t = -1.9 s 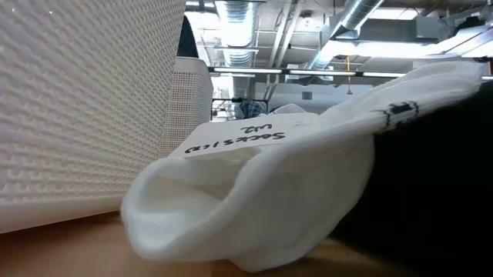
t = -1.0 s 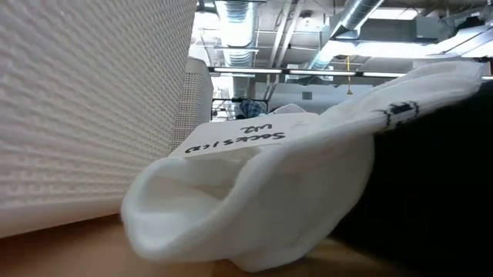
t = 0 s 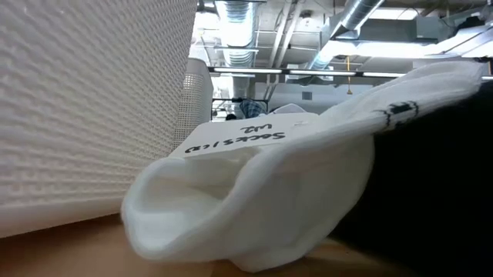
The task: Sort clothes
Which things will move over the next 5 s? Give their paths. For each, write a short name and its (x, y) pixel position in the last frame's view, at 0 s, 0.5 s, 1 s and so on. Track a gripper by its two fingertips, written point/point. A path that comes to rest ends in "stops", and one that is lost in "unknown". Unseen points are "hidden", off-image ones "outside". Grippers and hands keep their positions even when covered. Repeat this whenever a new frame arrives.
white woven basket: (85, 106) (85, 103) (86, 99) stops
black robot gripper: outside outside outside outside outside (179, 96)/(183, 94) (171, 81)/(176, 78) outside outside outside outside

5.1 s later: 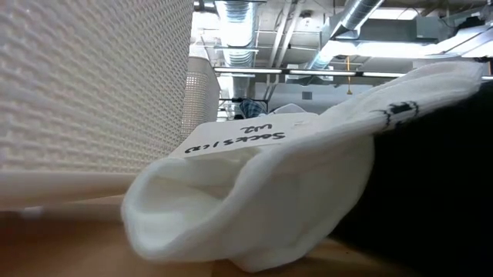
light grey sock: (289, 123) (289, 123) (288, 113) (287, 104) (282, 44) hidden hidden hidden hidden hidden hidden
black robot gripper: outside (297, 58)/(304, 54) (296, 77)/(301, 72) (295, 95)/(298, 91) outside outside outside outside outside outside outside

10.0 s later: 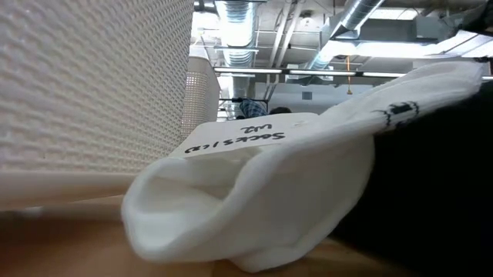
white sock with tag: (281, 171) (281, 171) (281, 171) (281, 171) (274, 172) (239, 179) (236, 189) (256, 200) (271, 209) stops
black garment: (428, 185) (428, 185) (428, 185) (428, 185) (424, 184) (407, 180) (396, 151) (388, 106) (374, 60) (297, 19) hidden

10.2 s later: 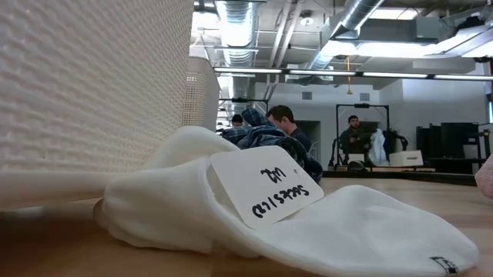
blue plaid garment: (263, 152) (263, 152) (263, 152) (263, 152) (263, 152) (263, 152) (262, 152) (261, 142) (260, 125) (271, 100) (223, 62)
black robot gripper: outside outside outside (337, 6)/(339, 2) (313, 90)/(312, 85) (294, 150)/(292, 144) (283, 172)/(282, 168) (276, 144)/(275, 141) (270, 95)/(268, 92) (271, 32)/(270, 29) outside

